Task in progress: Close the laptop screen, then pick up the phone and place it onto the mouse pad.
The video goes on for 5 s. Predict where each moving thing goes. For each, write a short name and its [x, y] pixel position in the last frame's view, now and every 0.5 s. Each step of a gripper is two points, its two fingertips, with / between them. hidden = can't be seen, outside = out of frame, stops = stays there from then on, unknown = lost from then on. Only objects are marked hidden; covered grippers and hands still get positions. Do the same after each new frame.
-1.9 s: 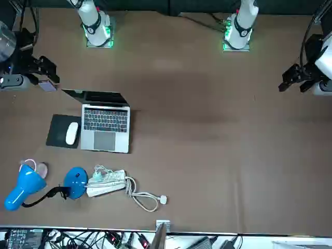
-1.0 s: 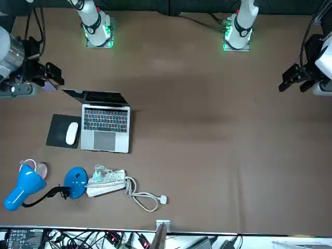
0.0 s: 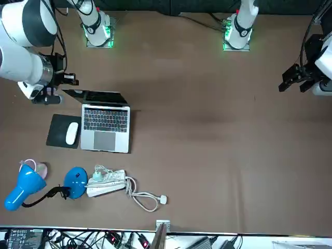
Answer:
silver laptop: [103, 121] [104, 126] [105, 127] stops
left gripper: [78, 83]/[76, 84] [79, 96]/[77, 97] [87, 113]/[85, 114] [95, 130]/[93, 131] [83, 124]/[78, 127] [64, 108]/[53, 114] [56, 90]/[43, 104] [53, 81]/[43, 96] [47, 73]/[40, 90] [44, 75]/[38, 91] [46, 78]/[41, 91]

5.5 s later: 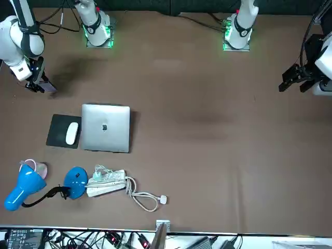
lavender folding phone: [47, 86] [47, 88] [41, 104] [44, 128] [50, 138] [53, 141] [53, 141] [53, 140] [53, 139] [53, 137] [56, 133]
left gripper: [48, 81]/[44, 92] [48, 84]/[45, 90] [42, 99]/[38, 105] [44, 122]/[40, 129] [49, 132]/[46, 140] [53, 135]/[50, 142] [54, 135]/[51, 142] [54, 135]/[50, 142] [54, 133]/[50, 142] [54, 129]/[48, 143] [50, 124]/[43, 141]

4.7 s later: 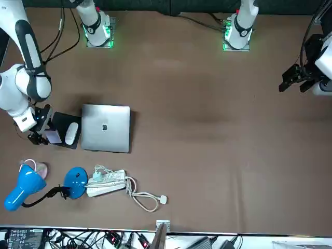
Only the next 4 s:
left gripper: [54, 128]/[47, 144] [49, 122]/[41, 140] [44, 123]/[33, 141] [38, 122]/[22, 138] [35, 118]/[16, 130] [41, 103]/[21, 110] [53, 86]/[32, 90] [58, 73]/[37, 74] [54, 69]/[33, 69]

